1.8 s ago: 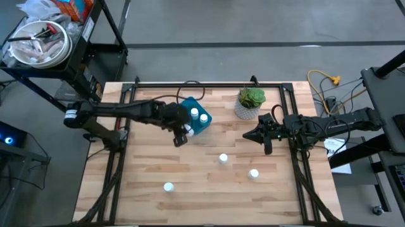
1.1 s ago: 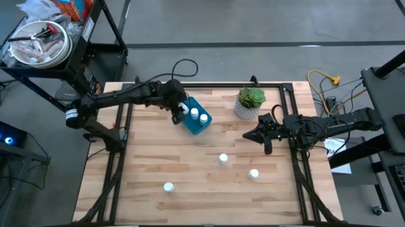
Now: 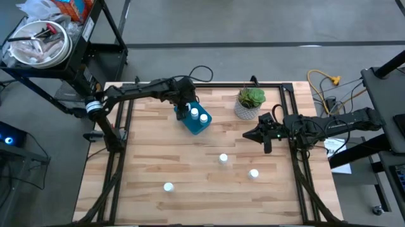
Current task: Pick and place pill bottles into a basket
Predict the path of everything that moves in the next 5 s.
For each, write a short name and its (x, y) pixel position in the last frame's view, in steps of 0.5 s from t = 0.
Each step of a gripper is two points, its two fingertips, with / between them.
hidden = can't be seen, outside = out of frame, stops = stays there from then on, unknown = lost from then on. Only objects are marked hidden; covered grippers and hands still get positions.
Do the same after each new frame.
robot's left gripper: (186, 102)/(187, 107) (188, 102)/(188, 108) (189, 101)/(188, 106) (188, 99)/(188, 105) (189, 100)/(189, 105) (189, 101)/(189, 106) (190, 101)/(189, 108) (189, 100)/(189, 106) (186, 96)/(187, 102) (179, 95)/(181, 102) (178, 115)/(180, 122)

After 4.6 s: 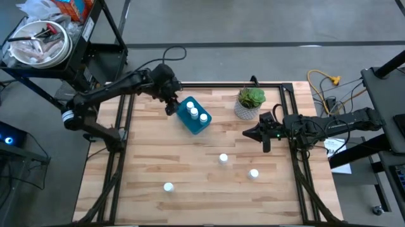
robot's left gripper: (177, 98)/(180, 104) (178, 123)/(180, 130) (178, 153)/(181, 160) (175, 174)/(180, 181) (173, 186)/(173, 196) (172, 184)/(169, 193) (169, 181)/(165, 190) (166, 178)/(162, 190) (171, 179)/(166, 191) (171, 179)/(167, 192) (170, 182)/(167, 191)

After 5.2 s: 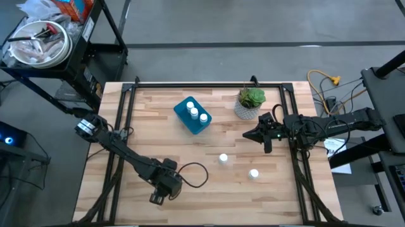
white pill bottle: hidden hidden hidden hidden (191, 131) (193, 119) (196, 119) hidden hidden hidden hidden
robot's left gripper: (170, 183)/(168, 191) (171, 184)/(168, 191) (174, 178)/(172, 185) (179, 160)/(178, 168) (187, 133)/(188, 140) (189, 111)/(191, 118) (193, 114)/(194, 120) (193, 119)/(194, 125) stops

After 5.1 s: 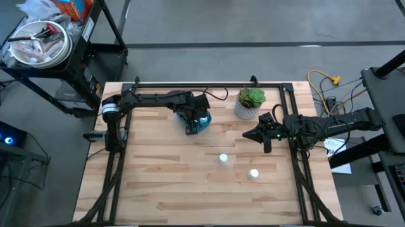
robot's left gripper: (194, 117)/(194, 125) (194, 120)/(194, 127) (205, 130)/(205, 138) (207, 138)/(207, 146) (205, 146)/(205, 155) (203, 150)/(203, 159) stops
robot's right gripper: (242, 135)/(242, 135) (243, 136)/(243, 136) (245, 146)/(245, 146) (253, 161)/(253, 158) (251, 172)/(255, 165) (253, 175)/(261, 167) (252, 176)/(259, 169) (251, 177)/(258, 170) (246, 181)/(252, 174) stops

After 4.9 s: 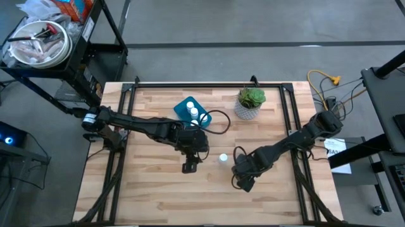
white pill bottle: hidden hidden hidden hidden (240, 156) (239, 140) (239, 124) (234, 118) (233, 119) (231, 117) (225, 115)
robot's left gripper: (202, 152)/(202, 161) (202, 152)/(202, 161) (202, 152)/(201, 161) (203, 146)/(201, 155) (203, 138)/(202, 147) (210, 122)/(209, 132) (215, 114)/(215, 125) (217, 111)/(217, 123) (220, 108)/(221, 127) (221, 106)/(222, 125) (219, 104)/(221, 123)
robot's right gripper: (248, 181)/(253, 174) (249, 180)/(253, 175) (247, 182)/(250, 176) (240, 176)/(242, 170) (242, 163)/(244, 157) (242, 144)/(244, 139) (244, 127)/(246, 122) (238, 122)/(240, 117) (237, 123)/(239, 118) (235, 121)/(237, 116) (227, 120)/(229, 114)

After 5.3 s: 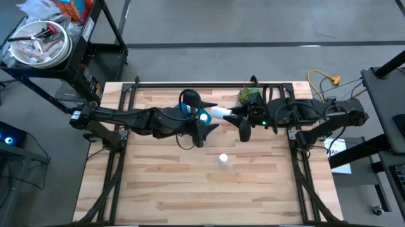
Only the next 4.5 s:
white pill bottle: (221, 113) (213, 109) (210, 106) stops
robot's left gripper: (217, 104)/(218, 122) (216, 101)/(217, 118) (212, 97)/(214, 114) (209, 96)/(211, 111) (209, 99)/(210, 110) (209, 98)/(210, 109) stops
robot's right gripper: (225, 117)/(227, 111) (215, 113)/(219, 107) (211, 111)/(215, 105) (212, 109)/(215, 103) stops

